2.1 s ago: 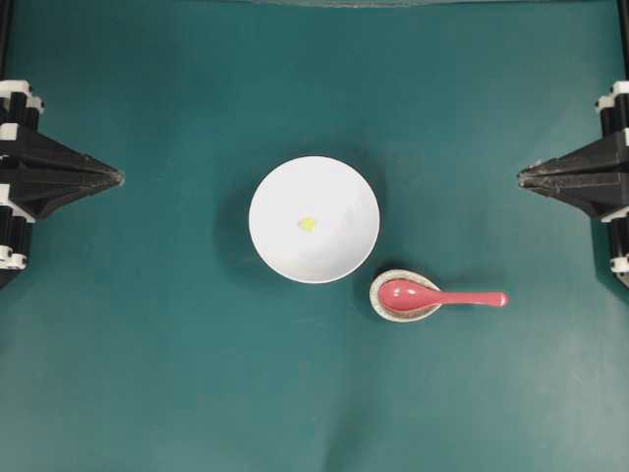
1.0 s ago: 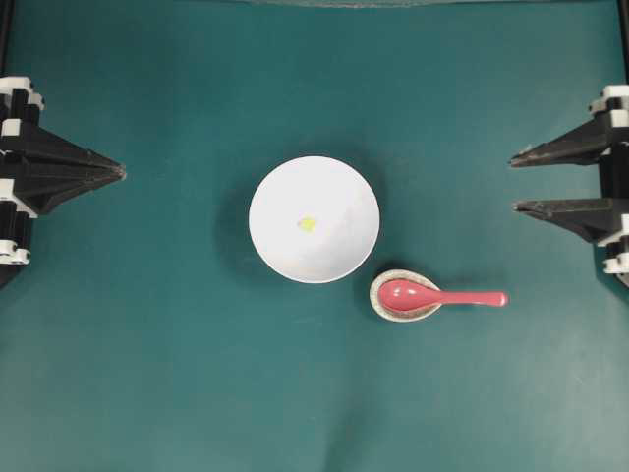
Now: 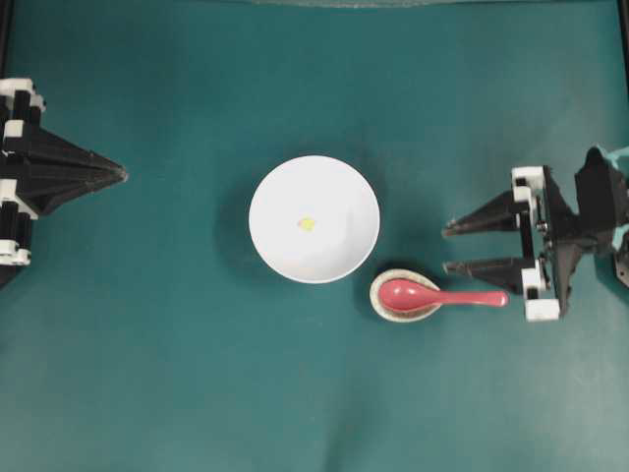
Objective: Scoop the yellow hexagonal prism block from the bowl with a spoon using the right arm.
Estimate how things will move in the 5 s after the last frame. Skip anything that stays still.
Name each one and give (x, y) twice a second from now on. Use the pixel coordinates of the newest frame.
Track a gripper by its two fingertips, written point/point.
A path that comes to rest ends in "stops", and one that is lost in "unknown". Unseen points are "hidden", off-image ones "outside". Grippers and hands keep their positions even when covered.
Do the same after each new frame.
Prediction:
red spoon: (436, 296) (436, 296) (436, 296) (436, 296) (436, 296) (436, 296) (435, 296) (434, 279) (414, 250) (388, 234) (361, 221)
robot's right gripper: (457, 280)/(452, 220) (456, 313)/(453, 256) (454, 328)/(451, 273) (459, 327)/(457, 273) (458, 323)/(457, 271) (459, 317)/(458, 278) (458, 314)/(457, 281) (457, 301)/(457, 266) (438, 268)/(438, 231) (416, 223)/(418, 188) (384, 227)/(384, 193)

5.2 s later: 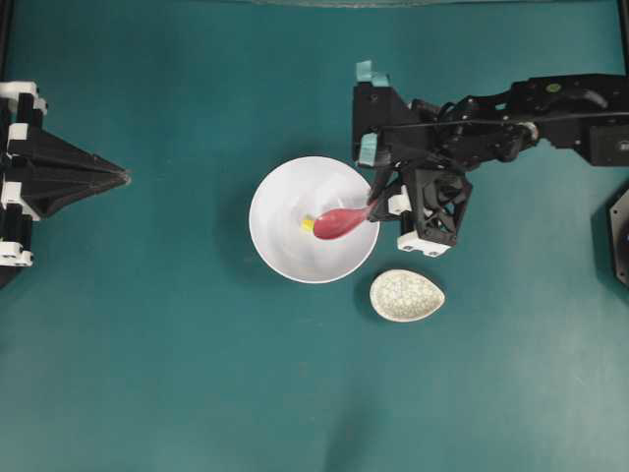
red spoon: (349, 214) (352, 218) (344, 220) (327, 213) (315, 207) (312, 203) (310, 200) (309, 198) (307, 191) stops
yellow hexagonal block: (307, 224) (307, 224) (305, 223) (291, 212) (281, 204) (277, 200) (274, 199) (273, 198) (269, 192) stops
robot's right gripper: (374, 227)/(373, 194) (375, 231)/(375, 199) (363, 230)/(364, 198) (342, 224)/(343, 192) (333, 216)/(335, 184) (332, 214)/(333, 181) (328, 211)/(330, 178) (328, 208)/(329, 175) (329, 202)/(329, 168) stops

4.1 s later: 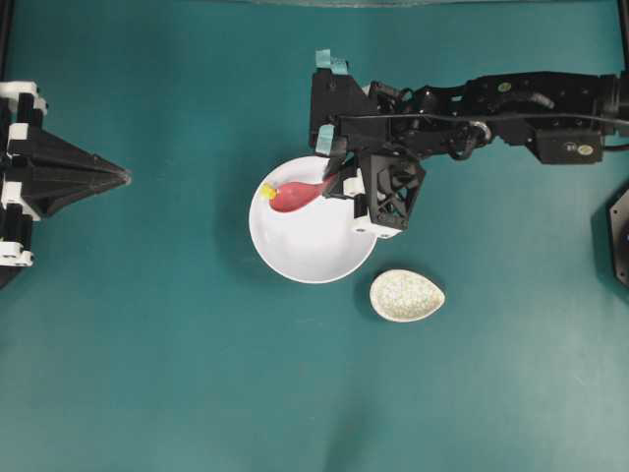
red spoon: (307, 190) (307, 190) (307, 190) (304, 188) (302, 186) (301, 188) (301, 189) (312, 189) (331, 187) (339, 191) (345, 195)
yellow hexagonal block: (268, 191) (268, 191) (268, 191) (268, 191) (268, 191) (268, 193) (268, 195) (276, 193) (288, 188) (295, 190) (300, 195)
robot's right gripper: (328, 201)/(329, 167) (327, 200)/(328, 166) (327, 200)/(328, 166) (326, 200)/(327, 166) (322, 197)/(324, 162) (321, 196)/(323, 162) (321, 198)/(323, 163) (326, 203)/(328, 168) (349, 204)/(352, 166) (366, 223)/(369, 184) (367, 219)/(369, 179)

